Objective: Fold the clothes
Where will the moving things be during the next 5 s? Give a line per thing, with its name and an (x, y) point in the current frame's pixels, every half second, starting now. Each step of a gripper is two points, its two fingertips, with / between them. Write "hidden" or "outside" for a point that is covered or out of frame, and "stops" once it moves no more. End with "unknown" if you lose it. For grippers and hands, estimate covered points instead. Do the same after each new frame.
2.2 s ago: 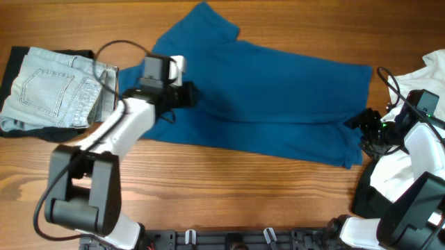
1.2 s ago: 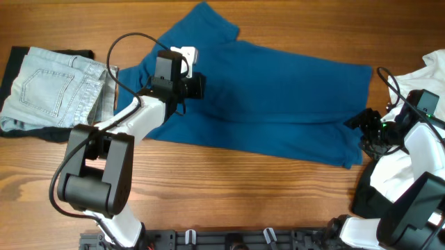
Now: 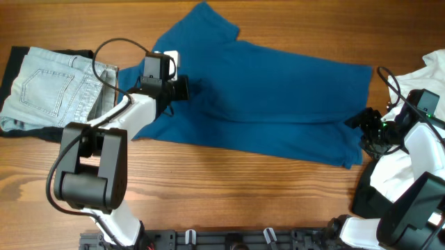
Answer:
robot's left gripper: (184, 84)/(185, 84) (183, 84)/(187, 83) (186, 95)/(186, 95) (187, 71)/(187, 71) (146, 93)/(160, 90) (124, 128)/(136, 122) (126, 125)/(126, 125) (125, 125)/(126, 125) (125, 132)/(126, 131) (135, 104)/(144, 101) (176, 74)/(193, 77)
robot's right gripper: (346, 122)/(359, 142) (346, 123)/(358, 143) (346, 123)/(358, 143) (346, 123)/(358, 142) (344, 124)/(358, 144) (341, 127)/(358, 150) (337, 138)/(353, 160) (338, 145)/(356, 171) (346, 150)/(357, 166) (337, 114)/(350, 129) (321, 113)/(336, 127)

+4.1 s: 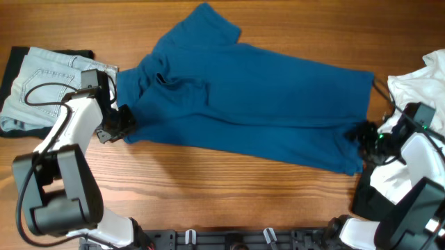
blue T-shirt: (249, 99) (249, 99) (249, 99) (249, 99) (249, 99) (249, 99) (249, 99) (249, 99) (249, 99) (248, 100) (242, 106)
robot's left gripper: (125, 135)/(132, 131) (148, 91)/(166, 90) (182, 72)/(199, 76) (198, 82)/(198, 82) (186, 73)/(186, 73) (177, 81)/(184, 82) (144, 100)/(160, 99) (137, 115)/(149, 112) (135, 105)/(153, 102) (124, 132)/(141, 125) (138, 155)/(138, 154)
robot's right gripper: (344, 136)/(356, 152) (327, 113)/(342, 128) (321, 114)/(336, 128) (322, 115)/(338, 129) (326, 117)/(342, 132) (335, 119)/(349, 133) (337, 128)/(355, 146) (352, 106)/(366, 122) (342, 97)/(357, 115) (336, 110)/(354, 131) (338, 106)/(356, 126)

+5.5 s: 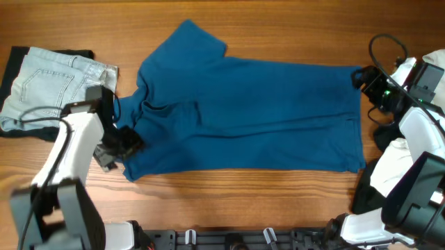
blue T-shirt: (238, 111) (235, 112) (234, 112) (234, 112) (227, 116) (225, 117) (225, 117) (223, 121) (223, 127) (222, 131) (222, 131)
robot's left gripper: (119, 168)/(141, 154) (122, 96)/(144, 88) (147, 84)/(170, 83) (146, 74)/(166, 73) (154, 52)/(176, 52) (157, 39)/(174, 41) (177, 48)/(177, 48) (156, 48)/(156, 48) (138, 94)/(142, 94) (140, 57)/(154, 56) (155, 70)/(171, 69)
robot's right gripper: (353, 74)/(372, 91) (350, 69)/(367, 85) (334, 63)/(346, 71) (348, 65)/(348, 65) (338, 107)/(338, 108) (329, 109)/(329, 109) (327, 107)/(327, 107) (341, 101)/(341, 101) (355, 118)/(356, 119) (358, 117)/(358, 118) (358, 114)/(358, 115)

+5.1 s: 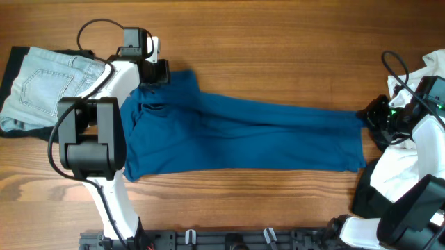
robot's left gripper: (156, 74)/(171, 74) (168, 73)/(168, 73) (141, 48)/(153, 47) (143, 70)/(158, 69) (154, 77)/(154, 77) (137, 55)/(137, 55) (133, 93)/(133, 93) (133, 130)/(134, 130) (122, 130)/(130, 129) (144, 125)/(157, 123) (154, 139)/(154, 139)
robot's right gripper: (358, 114)/(358, 115) (359, 112)/(359, 113) (359, 106)/(359, 107) (359, 106)/(359, 107) (359, 106)/(359, 107) (360, 104)/(361, 104) (366, 125)/(367, 126) (371, 130)/(372, 131) (374, 130)/(375, 131) (349, 124)/(363, 139) (348, 130)/(348, 131)

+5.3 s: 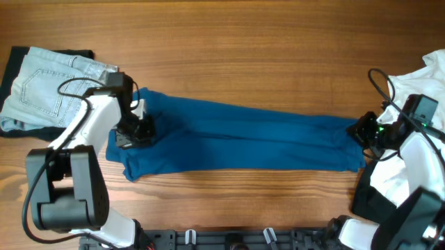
robot's left gripper: (150, 145)/(150, 145) (155, 130)/(163, 127) (176, 127)/(188, 129) (163, 107)/(178, 108) (168, 115)/(171, 115) (158, 117)/(164, 116) (154, 112)/(171, 111) (172, 119)/(172, 119) (160, 136)/(160, 136) (150, 147)/(153, 147) (147, 142)/(157, 140)
robot's right gripper: (348, 129)/(348, 129) (349, 122)/(357, 132) (348, 121)/(358, 133) (348, 121)/(358, 133) (348, 121)/(358, 133) (348, 121)/(358, 133) (348, 121)/(358, 133) (348, 121)/(358, 133) (348, 123)/(358, 134) (351, 129)/(362, 141) (349, 123)/(362, 139)

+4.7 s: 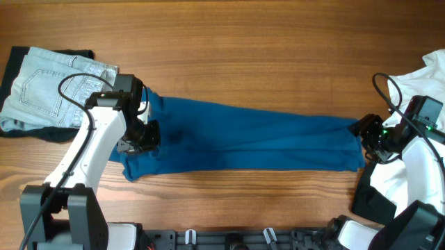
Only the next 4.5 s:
blue T-shirt: (225, 137) (225, 137) (225, 137) (225, 137) (225, 137) (227, 136) (233, 121) (226, 115) stops
robot's left gripper: (148, 149)/(154, 148) (147, 136)/(158, 134) (147, 136)/(158, 134) (148, 136)/(157, 134) (145, 134)/(159, 131) (149, 120)/(166, 117) (156, 97)/(171, 95) (125, 101)/(136, 96) (125, 107)/(138, 101) (128, 112)/(145, 104)
robot's right gripper: (350, 128)/(362, 143) (346, 127)/(359, 142) (345, 128)/(349, 133) (361, 147)/(361, 148) (357, 118)/(374, 136) (350, 121)/(351, 121) (358, 101)/(360, 103) (342, 100)/(359, 116) (341, 99)/(362, 112) (348, 112)/(367, 126)

